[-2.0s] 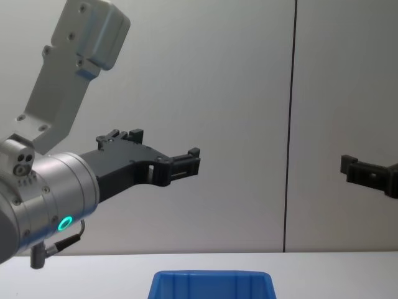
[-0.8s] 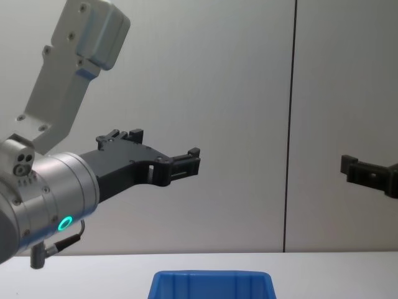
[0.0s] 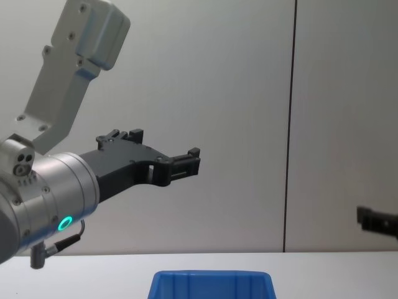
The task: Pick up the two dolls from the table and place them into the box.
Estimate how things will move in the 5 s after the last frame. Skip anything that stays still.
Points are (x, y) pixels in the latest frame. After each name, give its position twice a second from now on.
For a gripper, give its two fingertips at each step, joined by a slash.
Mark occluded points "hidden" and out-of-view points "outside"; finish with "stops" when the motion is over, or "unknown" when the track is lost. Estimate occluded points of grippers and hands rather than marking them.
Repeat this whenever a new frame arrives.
blue toy: hidden hidden hidden hidden hidden hidden hidden (338, 298) (286, 259) (234, 282) hidden
robot's right gripper: (363, 218)/outside (367, 269)/outside outside outside outside outside outside outside/(338, 297) (282, 245)/(291, 242) (218, 231)/(237, 224) (213, 247)/(252, 230)

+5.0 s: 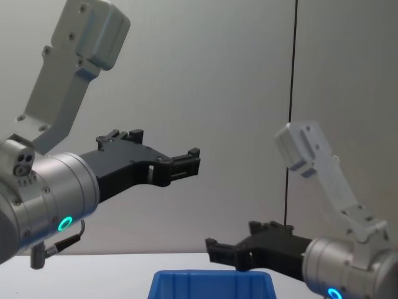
pink toy pig: hidden hidden hidden hidden hidden hidden hidden hidden (300, 279) (262, 233) hidden
robot's right gripper: (213, 247)/(252, 230) (259, 269)/(308, 251) outside/(358, 294) outside outside outside outside outside (291, 297)/(309, 290) (238, 248)/(256, 241) (216, 256)/(256, 240)

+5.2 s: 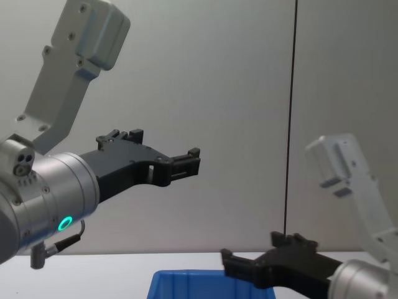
robot's left gripper: (137, 135)/(190, 154) (137, 135)/(190, 155) (122, 152)/(176, 166) (95, 188)/(151, 194) (72, 231)/(128, 230) (50, 265)/(107, 263) (29, 296)/(88, 295) outside outside outside outside
robot's right gripper: (225, 258)/(272, 240) (268, 258)/(319, 242) (283, 258)/(336, 243) (288, 258)/(341, 243) stops

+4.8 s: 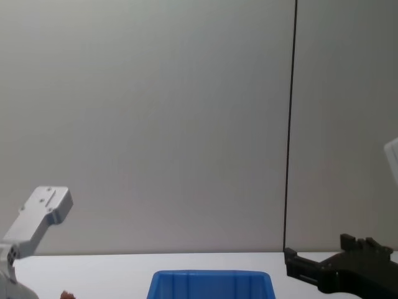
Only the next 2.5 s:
brown toy lion: (67, 298) (78, 274) (113, 223) (157, 238) (188, 291) hidden
robot's left gripper: outside (65, 280)/(85, 282) (103, 226)/(121, 228) (142, 198)/(160, 199) (176, 181)/(209, 183) (213, 170)/(248, 170)

